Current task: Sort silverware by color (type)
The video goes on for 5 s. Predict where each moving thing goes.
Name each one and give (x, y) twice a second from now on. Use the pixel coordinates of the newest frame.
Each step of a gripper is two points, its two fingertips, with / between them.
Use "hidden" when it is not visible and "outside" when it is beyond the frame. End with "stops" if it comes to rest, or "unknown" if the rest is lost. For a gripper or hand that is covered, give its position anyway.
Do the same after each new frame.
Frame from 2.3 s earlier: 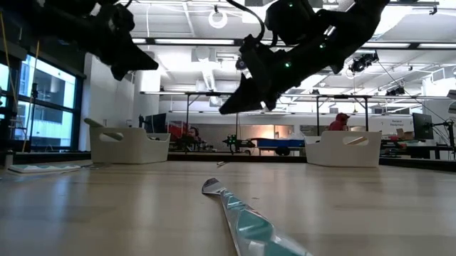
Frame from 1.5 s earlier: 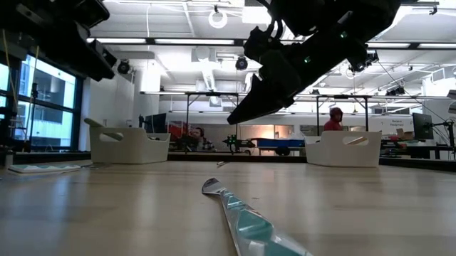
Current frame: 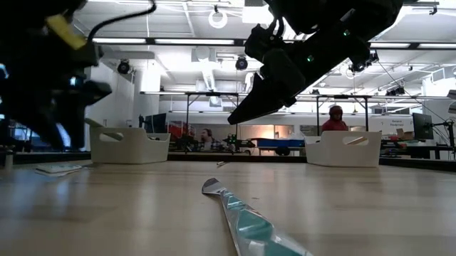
flat silvery plastic wrapper: (59, 170) (59, 170) (60, 170) (83, 169) (83, 169) (83, 169) (96, 152) (158, 88) (180, 66) (189, 61) (195, 73)
robot's left gripper: (82, 147)/(65, 151) (79, 142)/(52, 144) (75, 172)/(51, 178) (105, 157)/(105, 157) (120, 143)/(115, 142) (129, 171)/(113, 174) (144, 157)/(142, 158) (211, 25)/(211, 23) outside outside outside
robot's right gripper: (228, 122)/(228, 122) (229, 122)/(229, 122) (229, 121)/(229, 121) (229, 121)/(229, 121) (225, 116)/(226, 117) (224, 115)/(225, 116) (229, 121)/(229, 122) (206, 80)/(213, 86) (196, 17)/(206, 34) (188, 1)/(199, 18) (193, 19)/(194, 21)

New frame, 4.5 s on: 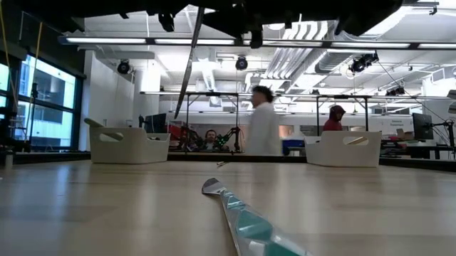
flat silvery plastic wrapper: (189, 61) (195, 73) (261, 34) hidden (433, 21) (447, 54) hidden hidden hidden hidden hidden
robot's left gripper: outside outside (209, 2)/outside (210, 11)/(210, 7) (210, 17)/(210, 16) (209, 18)/(210, 17) (209, 20)/(209, 18) (201, 8)/(200, 7) (124, 45)/(124, 45) (3, 42)/(3, 42) outside
robot's right gripper: (188, 1)/(199, 18) (193, 19)/(194, 21) (247, 22)/(247, 23) outside outside outside outside (408, 42)/(406, 43) (282, 51)/(282, 51) (277, 55)/(277, 55) (277, 72)/(277, 72)

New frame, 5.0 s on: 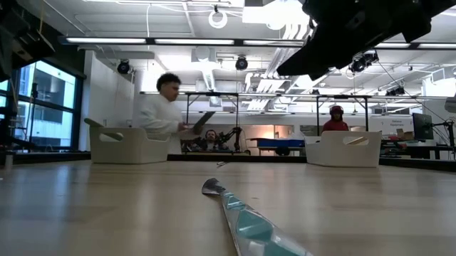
gold utensil: (222, 164) (222, 164) (222, 164) (224, 164) (237, 164) (240, 164) (239, 164) (239, 158) (252, 128) (296, 98) (349, 110)
robot's left gripper: outside (54, 71)/(54, 71) (66, 92)/(66, 92) (73, 90)/(73, 90) (75, 89)/(75, 89) (77, 89)/(76, 89) (76, 89)/(76, 89) (80, 88)/(80, 88) (81, 88)/(81, 88) (81, 87)/(81, 87) (84, 85)/(84, 85)
robot's right gripper: (277, 72)/(277, 72) (246, 120)/(246, 119) (220, 148)/(220, 146) (221, 165)/(222, 165) (237, 151)/(238, 151) (244, 165)/(247, 162) (256, 167)/(257, 167) (266, 166)/(266, 166) (284, 115)/(284, 115) (328, 74)/(328, 74) (378, 105)/(378, 105)

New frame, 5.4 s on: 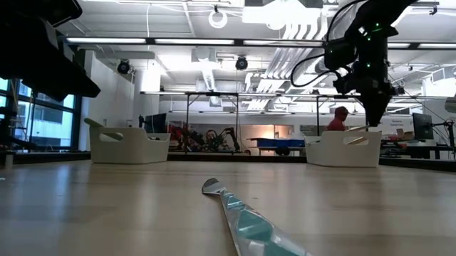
gold utensil: (343, 134) (354, 135) (349, 138) stops
green-handled knife: hidden hidden hidden hidden hidden hidden (1, 176) (9, 184) hidden hidden (60, 169)
robot's left gripper: (94, 92)/(94, 92) (94, 93)/(94, 93) (97, 94)/(97, 94) (78, 89)/(78, 89) outside outside outside outside outside (44, 105)/(43, 104) (87, 98)/(87, 98)
robot's right gripper: (374, 126)/(374, 126) (385, 122)/(385, 122) (367, 126)/(367, 126) (352, 101)/(355, 102) (318, 85)/(318, 85) (309, 57)/(309, 57) stops

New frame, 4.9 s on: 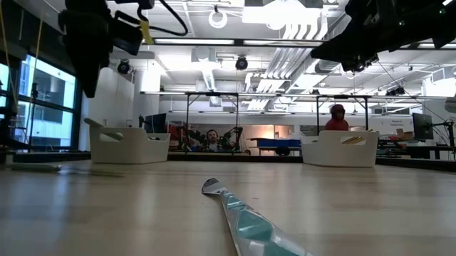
green-handled knife: (60, 169) (61, 169) (65, 169) (67, 169) (79, 168) (88, 168) (88, 168) (91, 165) (93, 165) stops
robot's left gripper: (90, 97)/(90, 97) (74, 131)/(64, 129) (63, 166)/(48, 169) (59, 177)/(54, 178) (84, 158)/(83, 158) (92, 146)/(91, 146) (89, 176)/(81, 179) (90, 172)/(89, 172) (102, 143)/(102, 143) (83, 154)/(80, 154) (87, 155)/(81, 157)
robot's right gripper: (311, 54)/(311, 54) (312, 57)/(312, 57) (311, 56)/(311, 56) (311, 55)/(311, 55) (311, 55)/(311, 55) (312, 56)/(312, 56) (311, 58)/(311, 58) (310, 60)/(310, 60) (310, 59)/(310, 59) (309, 63)/(309, 63) (281, 74)/(281, 74)

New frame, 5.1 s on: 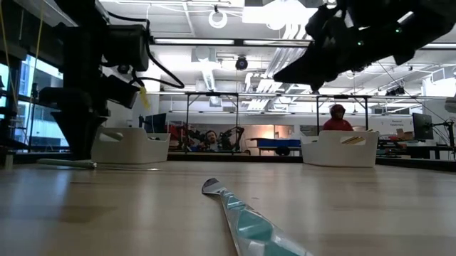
green-handled knife: (95, 166) (95, 166) (95, 166) (98, 163) (113, 152) (122, 117) (128, 105) (127, 121) (126, 124) (132, 112) (128, 107)
robot's left gripper: (87, 155)/(81, 157) (64, 134)/(53, 134) (59, 161)/(46, 163) (59, 167)/(52, 168) (73, 156)/(68, 156) (75, 110)/(73, 109) (90, 105)/(90, 104) (93, 120)/(94, 118) (93, 121)/(95, 119) (103, 112)/(105, 111) (87, 105)/(89, 103)
robot's right gripper: (274, 78)/(274, 78) (262, 69)/(262, 69) (263, 71)/(263, 71) stops

